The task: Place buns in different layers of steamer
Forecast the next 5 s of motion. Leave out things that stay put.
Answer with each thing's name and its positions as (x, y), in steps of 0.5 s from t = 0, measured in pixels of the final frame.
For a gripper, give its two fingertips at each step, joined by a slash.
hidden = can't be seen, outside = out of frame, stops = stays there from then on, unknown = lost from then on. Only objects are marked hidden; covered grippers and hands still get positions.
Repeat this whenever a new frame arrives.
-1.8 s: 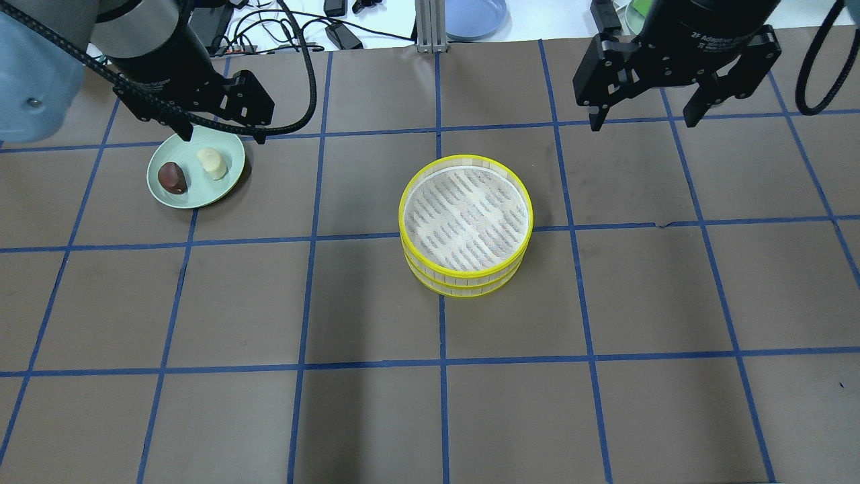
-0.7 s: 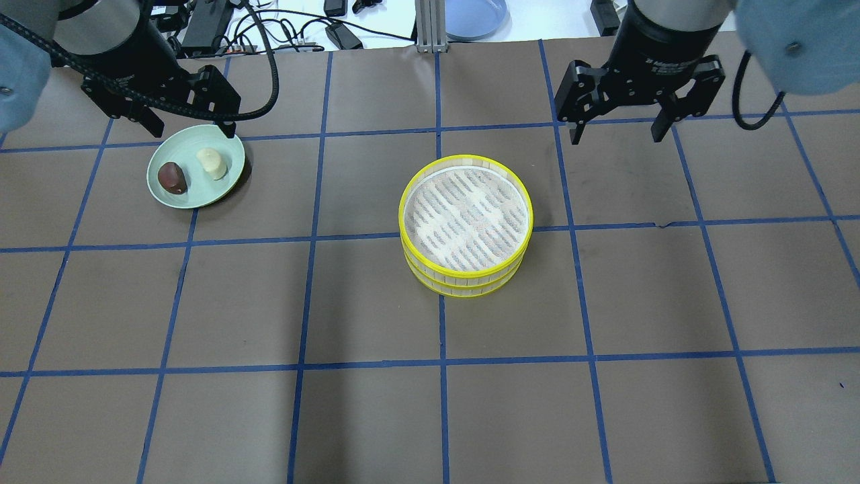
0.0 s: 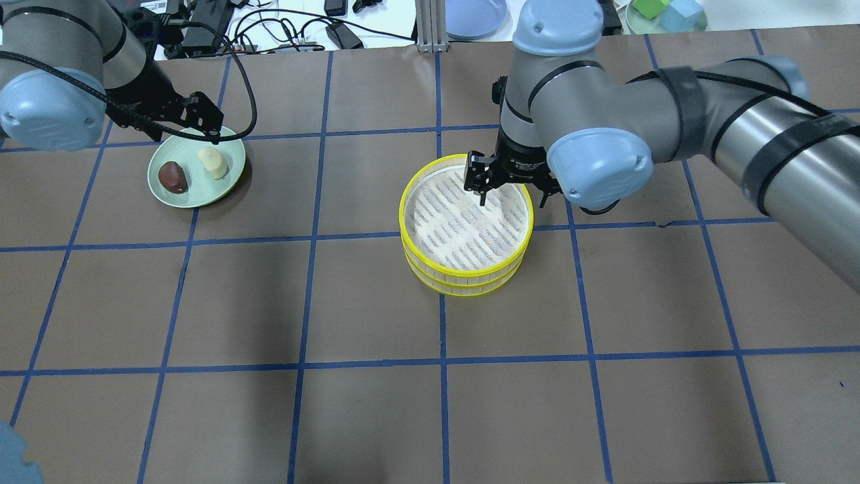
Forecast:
white bun: (212, 163) (212, 163) (212, 163) (212, 163) (224, 159) (255, 149) (285, 139) (332, 147) (412, 186) (418, 220) (415, 232)
yellow-rimmed steamer tier: (465, 221) (465, 221) (465, 221) (465, 221) (493, 217) (563, 209) (633, 200) (683, 197) (695, 203) stops
robot's left gripper: (162, 139)/(216, 141) (174, 151)/(219, 151) (186, 152)/(227, 154) (189, 156)/(227, 158) (207, 159)/(213, 159) (198, 142)/(203, 142) (243, 126)/(246, 125) (332, 133)/(336, 132) (412, 189)/(416, 188) (424, 211)/(443, 207) (408, 206)/(458, 195)
robot's right gripper: (486, 200)/(538, 202) (485, 217)/(523, 217) (483, 206)/(526, 207) (496, 198)/(541, 196) (508, 210)/(537, 209) (530, 200)/(535, 200) (652, 175)/(657, 174) (771, 173)/(777, 171) (778, 178)/(784, 177) stops

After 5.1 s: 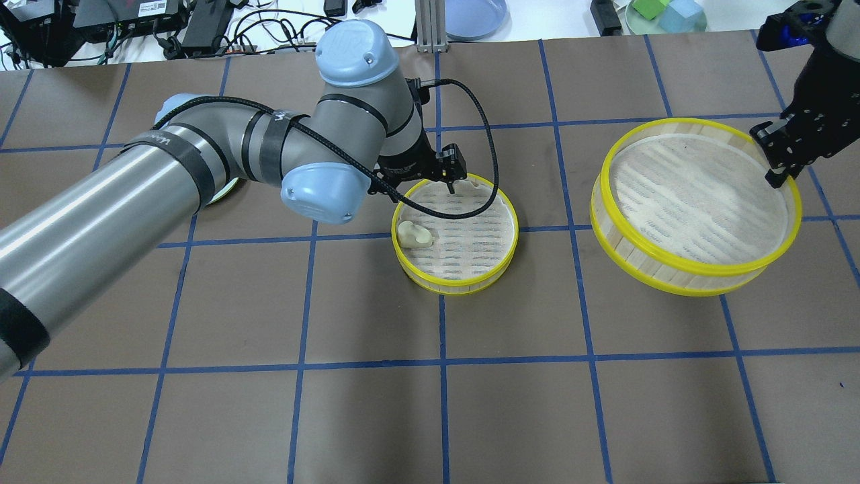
brown bun: hidden (172, 177) (172, 177) (172, 177) (172, 177) (172, 177) (173, 178) (175, 176) (185, 158) (246, 133) (336, 153)
yellow-rimmed steamer tier: (696, 206) (601, 194) (481, 201) (449, 209) (449, 212) (454, 214) (458, 219) stops
robot's left gripper: (398, 198)/(449, 189) (314, 159)/(364, 159) (213, 148)/(260, 153) (164, 156)/(209, 160) (160, 168)/(202, 173) (155, 168)/(195, 175) (158, 170)/(195, 177) (174, 175)/(187, 177) (176, 150)/(182, 151) (241, 124)/(246, 123) (335, 125)/(340, 123)
robot's right gripper: (773, 182)/(779, 181) (683, 181)/(688, 180) (533, 195)/(538, 195) (508, 204)/(513, 203) (510, 203)/(515, 203) (518, 200)/(523, 200) (520, 209)/(525, 208) (515, 212)/(531, 210) (515, 170)/(576, 164) (580, 131)/(656, 127) (609, 131)/(687, 127)

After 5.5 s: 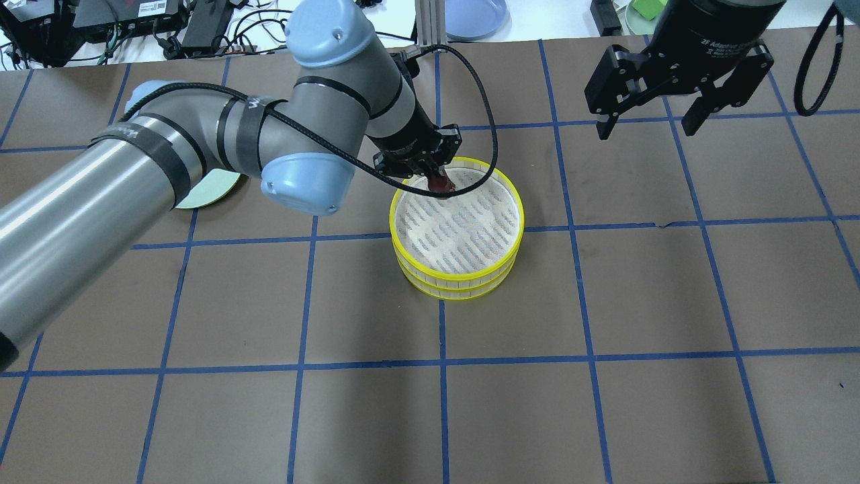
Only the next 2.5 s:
brown bun: (439, 183) (436, 194) (436, 202) stops
robot's left gripper: (433, 176)/(438, 174) (436, 192)/(466, 181) (413, 182)/(465, 164) (328, 138)/(381, 128) (212, 123)/(271, 125) (158, 143)/(225, 150)
robot's right gripper: (603, 133)/(681, 130) (576, 142)/(653, 138) (574, 150)/(649, 140) (576, 158)/(651, 148) (608, 143)/(684, 138) (617, 140)/(693, 136)

